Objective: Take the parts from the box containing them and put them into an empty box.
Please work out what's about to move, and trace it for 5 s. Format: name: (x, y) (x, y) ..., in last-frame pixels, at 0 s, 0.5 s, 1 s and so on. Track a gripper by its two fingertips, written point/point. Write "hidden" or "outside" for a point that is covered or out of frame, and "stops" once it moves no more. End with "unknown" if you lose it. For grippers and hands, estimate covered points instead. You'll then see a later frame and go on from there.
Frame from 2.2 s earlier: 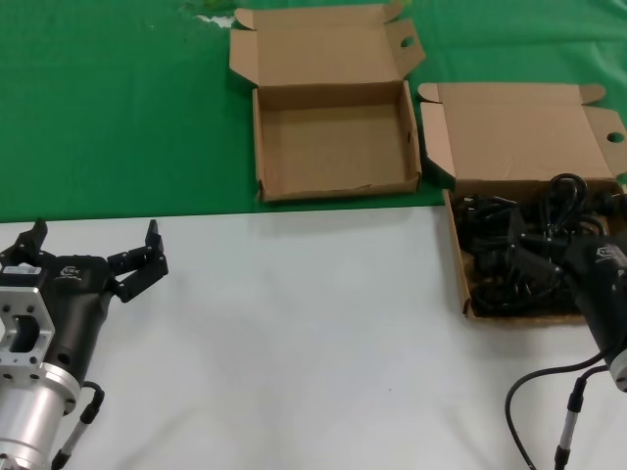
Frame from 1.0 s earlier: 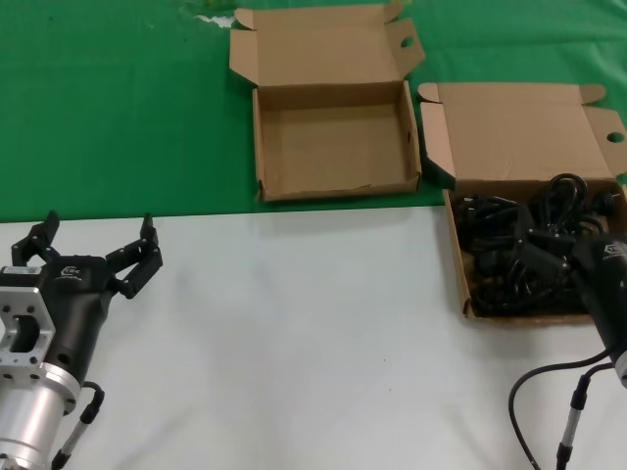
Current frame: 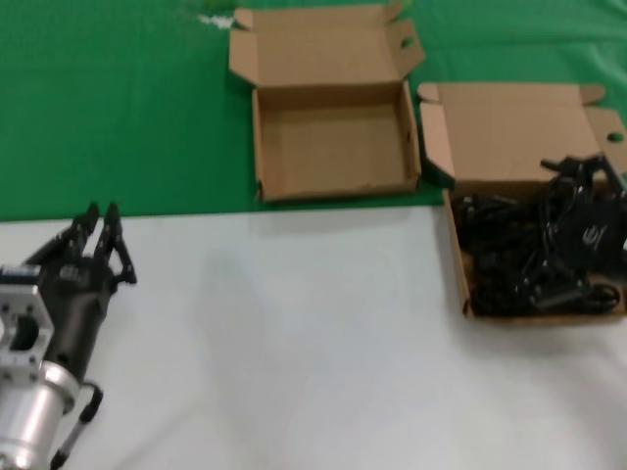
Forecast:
bundled black power cord: (551, 238) (551, 238) (551, 238) (551, 238) (550, 238) (548, 236) (546, 232) (546, 238) (551, 236) (539, 209) (508, 165)
robot's right gripper: (499, 265)/(543, 168) (553, 266)/(535, 168) (582, 261)/(544, 176) (573, 259)/(535, 179) (559, 259)/(524, 187) (551, 258)/(526, 212) (549, 247)/(536, 224) (560, 239)/(556, 232) (560, 246)/(557, 241) (569, 215)/(566, 210) (524, 152)/(522, 146)

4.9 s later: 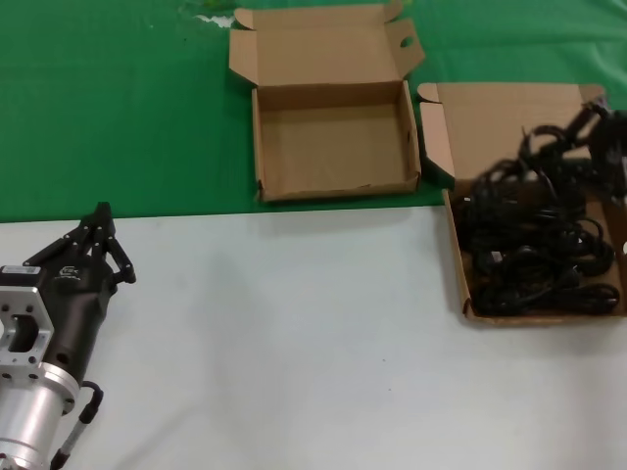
bundled black power cord: (521, 176) (454, 126) (381, 108) (339, 110) (337, 116) (334, 121) (322, 132) (320, 145) stops
robot's right gripper: (537, 166)/(535, 160) (466, 120)/(465, 114) (392, 98)/(390, 92) (343, 106)/(341, 101) (339, 120)/(337, 115) (343, 126)/(340, 121) (329, 127)/(326, 121) (337, 132)/(330, 115) (363, 118)/(350, 72) (372, 128)/(360, 51) (363, 155)/(380, 65)

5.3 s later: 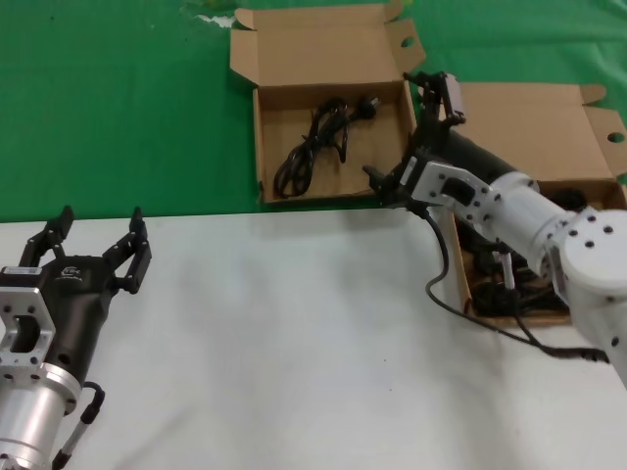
robot's left gripper: (80, 207)/(125, 208) (56, 214)/(144, 215) (46, 218)/(150, 220) stops
robot's right gripper: (366, 167)/(405, 79) (391, 181)/(459, 109) (437, 194)/(528, 147) (502, 209)/(605, 190) (515, 212)/(619, 198) stops

